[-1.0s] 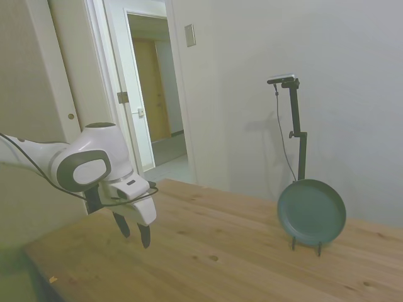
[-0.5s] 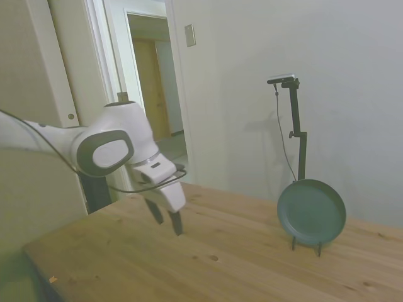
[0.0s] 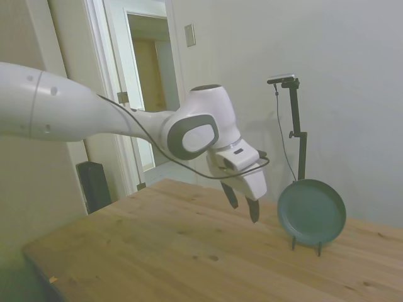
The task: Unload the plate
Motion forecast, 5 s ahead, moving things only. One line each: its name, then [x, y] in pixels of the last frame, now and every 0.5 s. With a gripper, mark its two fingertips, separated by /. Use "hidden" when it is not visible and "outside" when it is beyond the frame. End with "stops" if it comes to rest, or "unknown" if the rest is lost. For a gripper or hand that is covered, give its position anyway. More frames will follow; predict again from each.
teal plate: [312, 212] [312, 212] [312, 212] [312, 212] [312, 212] [312, 212] [314, 212] [317, 212] [320, 212] [320, 206] [315, 192]
black wire plate stand: [310, 224] [310, 224] [310, 224] [310, 224] [310, 224] [310, 224] [313, 224] [318, 225] [323, 226] [327, 229] [327, 229]
gripper: [257, 217]/[239, 205] [263, 197]/[245, 187] [293, 181]/[275, 172] [298, 184]/[281, 175] [298, 188]/[282, 178] [303, 190]/[286, 180] [304, 189]/[287, 179] [303, 190]/[291, 184] [298, 190]/[295, 189] [295, 186]/[295, 186] [291, 172]/[291, 172]

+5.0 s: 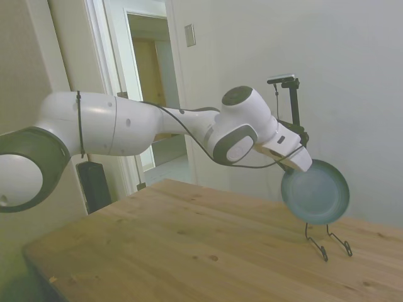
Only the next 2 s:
teal plate: [315, 192] [268, 178] [250, 225] [254, 239] [254, 240]
gripper: [291, 172]/[291, 172] [245, 160]/[245, 160] [232, 211]/[232, 211] [233, 221]/[233, 221] [234, 223]/[232, 222]

